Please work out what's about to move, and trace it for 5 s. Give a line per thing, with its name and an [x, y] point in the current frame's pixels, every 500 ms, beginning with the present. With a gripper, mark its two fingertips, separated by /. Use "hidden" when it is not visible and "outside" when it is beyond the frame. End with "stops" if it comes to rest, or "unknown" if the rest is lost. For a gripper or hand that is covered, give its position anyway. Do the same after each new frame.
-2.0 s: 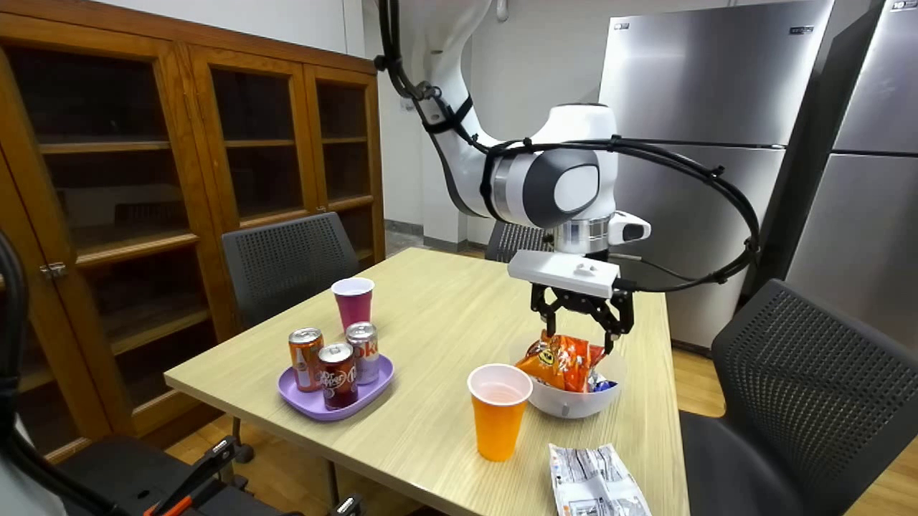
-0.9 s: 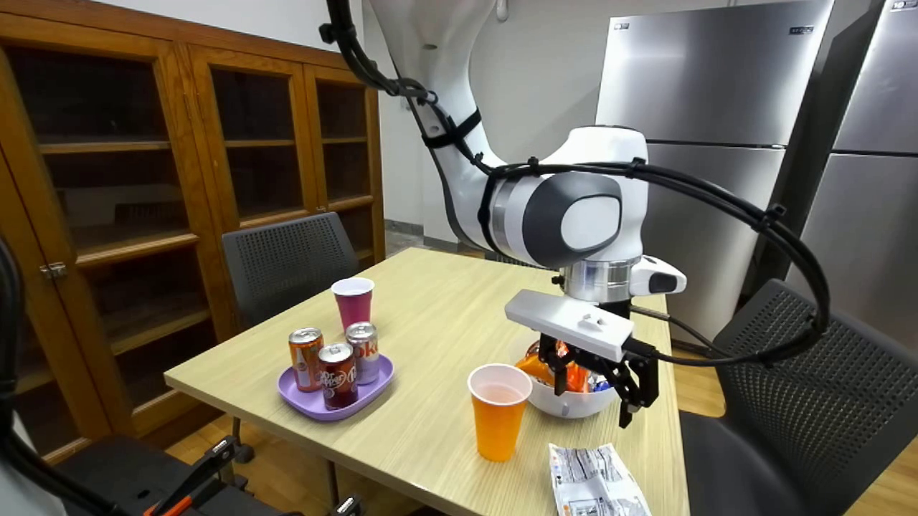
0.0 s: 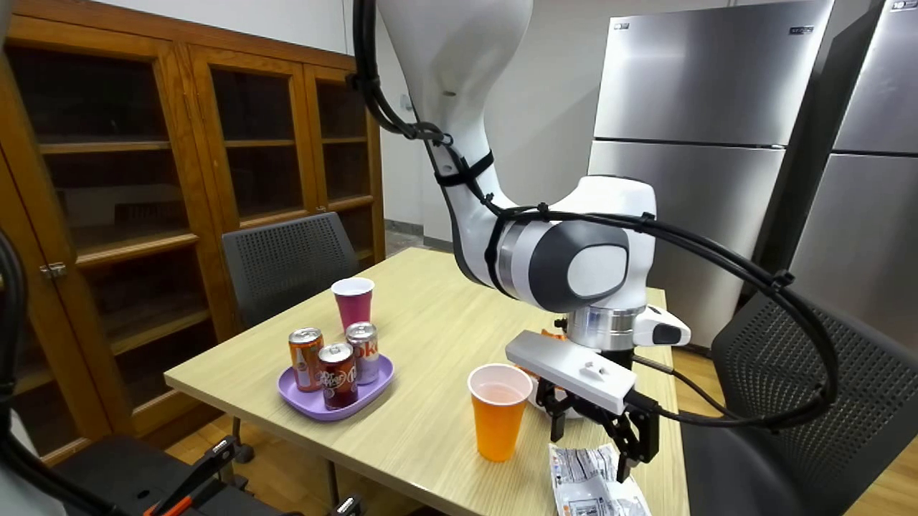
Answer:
silver snack bag: [597, 487] [597, 487] [598, 489] [595, 489] [594, 490] [595, 490] [599, 488] [611, 469] [624, 424] [621, 373] [598, 345]
gripper: [620, 479]/[557, 444] [633, 497]/[568, 459] [633, 501]/[569, 465] [634, 497]/[571, 463] [629, 491]/[575, 462] [611, 485]/[592, 475] [604, 479]/[602, 478] [614, 460]/[612, 460] [633, 410]/[631, 409] [624, 362]/[622, 362] [598, 335]/[596, 335]

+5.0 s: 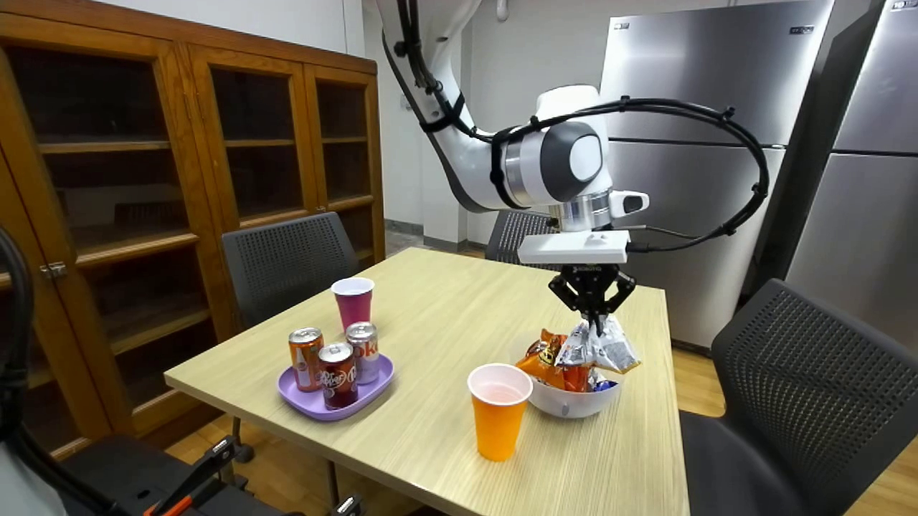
silver snack bag: [598, 345] [586, 336] [585, 345] [587, 353] [590, 361] [585, 362] [575, 359] [570, 357] stops
gripper: [598, 335]/[596, 335] [586, 325]/[584, 325] [584, 336]/[582, 336] [587, 346]/[585, 346] [589, 352]/[587, 352] [597, 355]/[580, 354] [614, 352]/[568, 349] [618, 346]/[566, 343] [623, 323]/[571, 321] [622, 299]/[571, 299] [616, 282]/[565, 283]

